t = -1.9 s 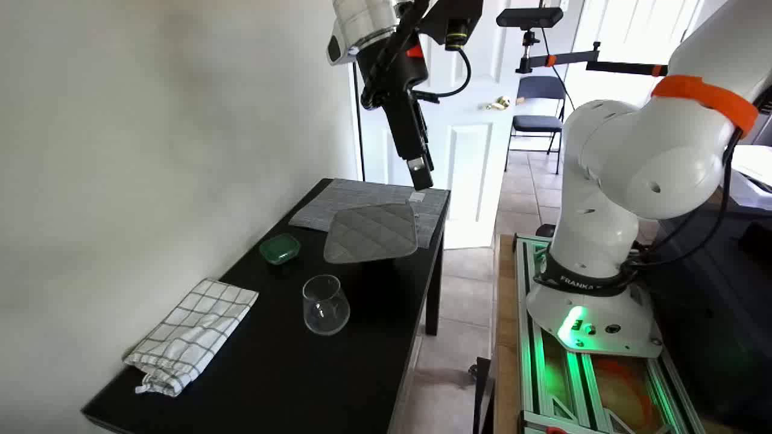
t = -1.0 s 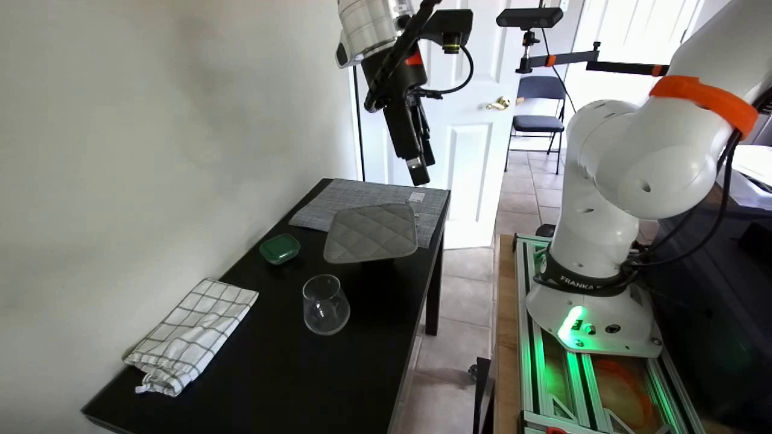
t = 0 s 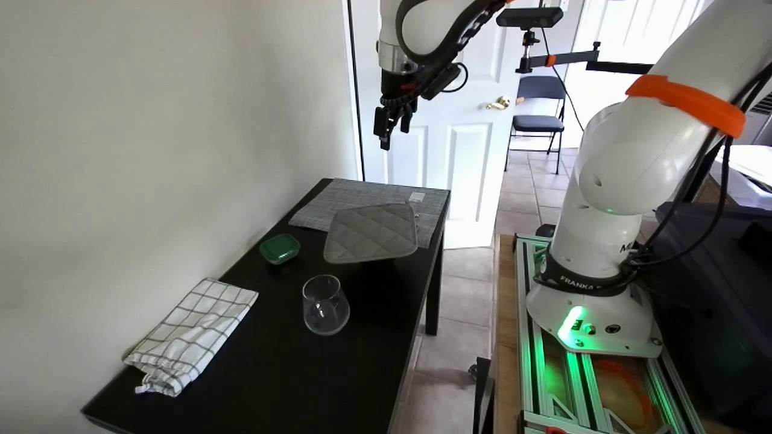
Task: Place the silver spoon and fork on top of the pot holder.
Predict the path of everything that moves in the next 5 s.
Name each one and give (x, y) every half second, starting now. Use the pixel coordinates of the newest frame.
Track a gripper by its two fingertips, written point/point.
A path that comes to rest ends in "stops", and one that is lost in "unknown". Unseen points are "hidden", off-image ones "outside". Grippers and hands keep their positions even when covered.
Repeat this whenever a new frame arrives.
gripper: (404, 132)/(386, 149) (402, 134)/(384, 150) (409, 150)/(391, 163) (401, 165)/(385, 175) (397, 178)/(383, 189) (396, 190)/(383, 202) (396, 200)/(382, 212) (393, 207)/(378, 218) (391, 213)/(380, 221) stops

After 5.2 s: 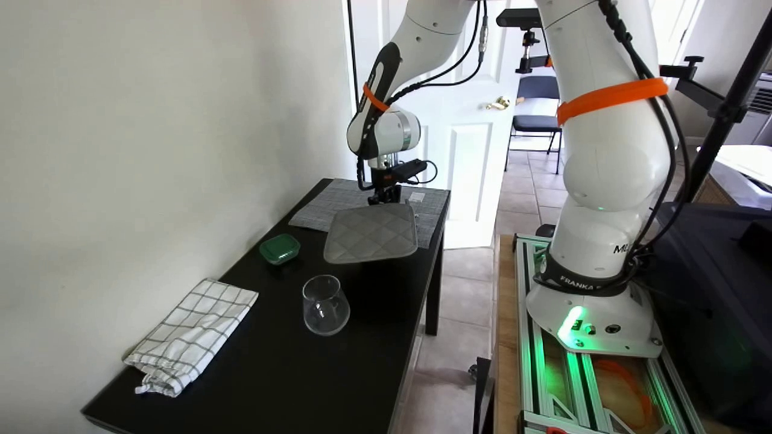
silver spoon: hidden hidden hidden hidden hidden (370, 165) (370, 188) (369, 211) (367, 219) (368, 224) (370, 226)
gripper: (392, 218)/(383, 225) (390, 220)/(386, 223) (388, 221)/(387, 222) (387, 219)/(386, 220) (380, 192)/(379, 193) (372, 166)/(372, 168) (368, 178)/(368, 179) (374, 212)/(374, 213) (370, 219)/(370, 220) (371, 225)/(371, 226) (373, 227)/(374, 228)

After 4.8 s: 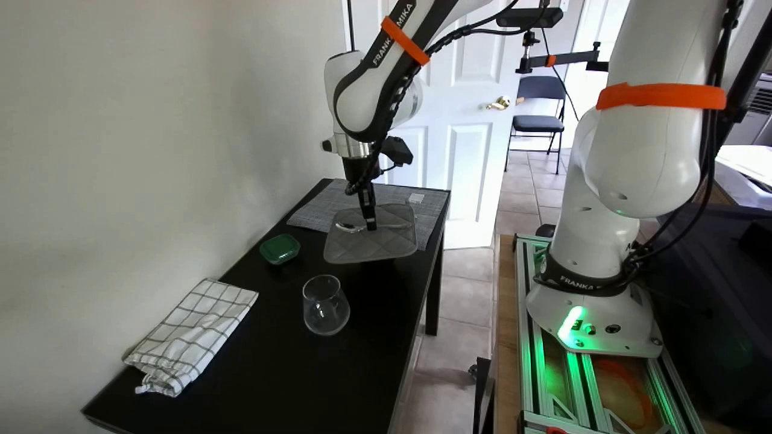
gripper: (372, 227)/(373, 229) (375, 225)/(375, 227) (375, 219)/(376, 229) (371, 197)/(370, 214) (393, 167)/(385, 181) (399, 173)/(386, 187) (397, 186)/(384, 199) (396, 195)/(383, 207) (390, 205)/(384, 211) (391, 204)/(381, 215) (386, 211)/(383, 214)

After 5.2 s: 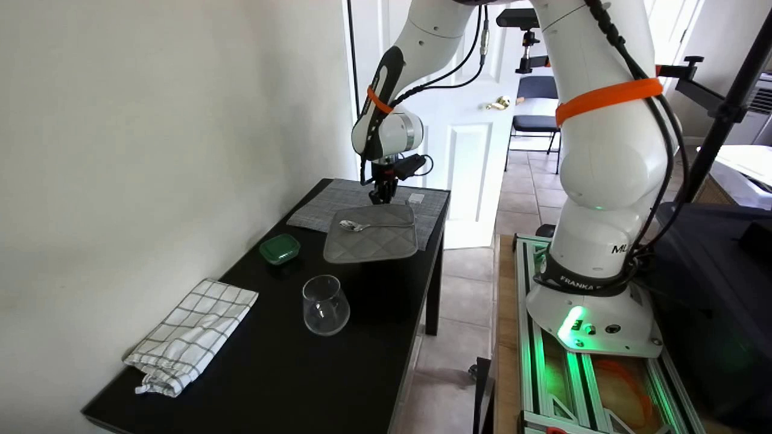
silver fork: hidden hidden hidden hidden hidden (376, 193) (368, 182) (363, 185) (358, 198) (361, 210) (364, 213)
gripper: (386, 211)/(383, 214) (390, 206)/(379, 216) (389, 209)/(381, 216) (386, 212)/(385, 214) (383, 207)/(382, 209) (376, 192)/(375, 193) (368, 180)/(367, 180) (363, 182)/(362, 183) (357, 197)/(356, 198) (360, 209)/(360, 210) (362, 213)/(361, 214)

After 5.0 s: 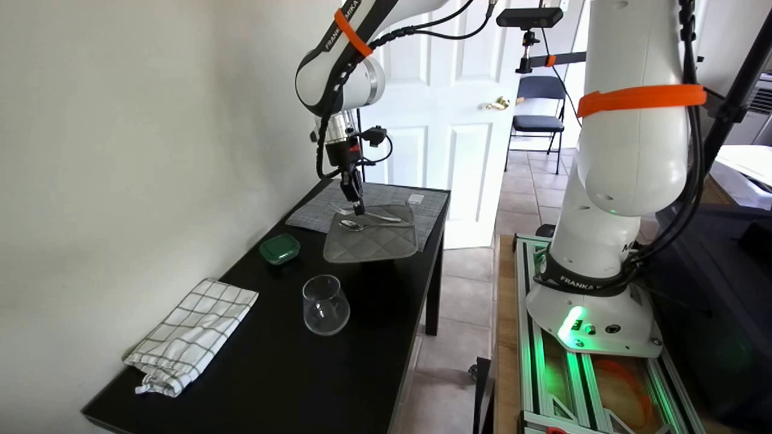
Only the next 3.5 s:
gripper: (362, 213)/(361, 214) (363, 213)/(363, 214) (366, 216)/(366, 217) (368, 216)/(368, 220) (365, 204)/(363, 214) (355, 176)/(353, 188) (345, 143)/(341, 157) (341, 133)/(335, 148)

